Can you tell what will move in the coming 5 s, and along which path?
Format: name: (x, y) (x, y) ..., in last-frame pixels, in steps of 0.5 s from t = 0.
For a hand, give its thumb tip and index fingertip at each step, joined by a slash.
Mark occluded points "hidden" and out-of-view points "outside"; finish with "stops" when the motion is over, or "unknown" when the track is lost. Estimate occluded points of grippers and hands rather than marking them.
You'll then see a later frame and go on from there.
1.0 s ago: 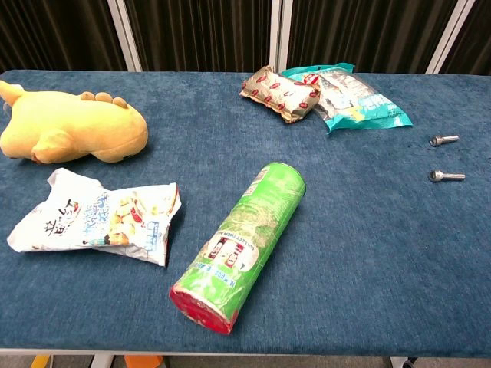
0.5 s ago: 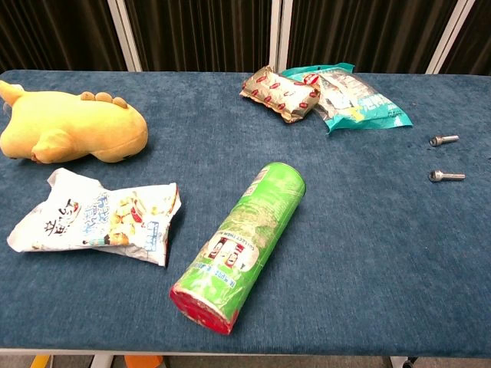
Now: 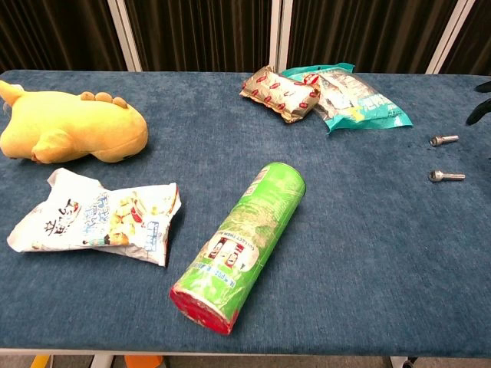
silver bolt: (446, 176) (446, 176) (446, 176) (449, 180) (455, 174) (454, 163) (445, 164) (441, 164) (438, 163) stops
black and silver robot hand: (489, 159)/(469, 123) (476, 184)/(454, 157) (467, 189)/(452, 169) (463, 186)/(454, 174) (470, 173)/(460, 164) (468, 160)/(458, 151) (459, 161)/(449, 152) (454, 161)/(444, 153) (454, 160)/(437, 145) (476, 149)/(464, 123) (485, 141)/(474, 114)

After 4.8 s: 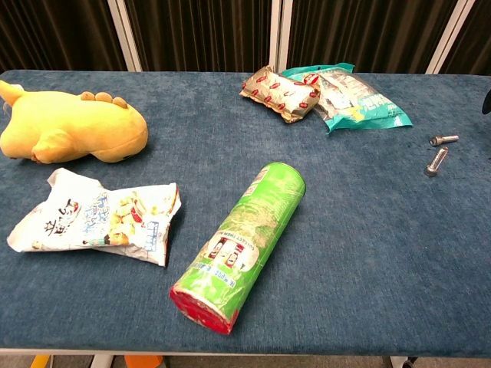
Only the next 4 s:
silver bolt: (443, 140) (443, 140) (443, 140) (447, 142) (451, 143) (453, 139) (453, 136) stops
black and silver robot hand: (489, 142)/(485, 112) (477, 140)/(456, 117) (461, 150)/(443, 133) (462, 149)/(450, 137) (465, 145)/(457, 136) (468, 136)/(459, 129) (466, 131)/(458, 124) (468, 131)/(461, 124) (469, 135)/(453, 118)

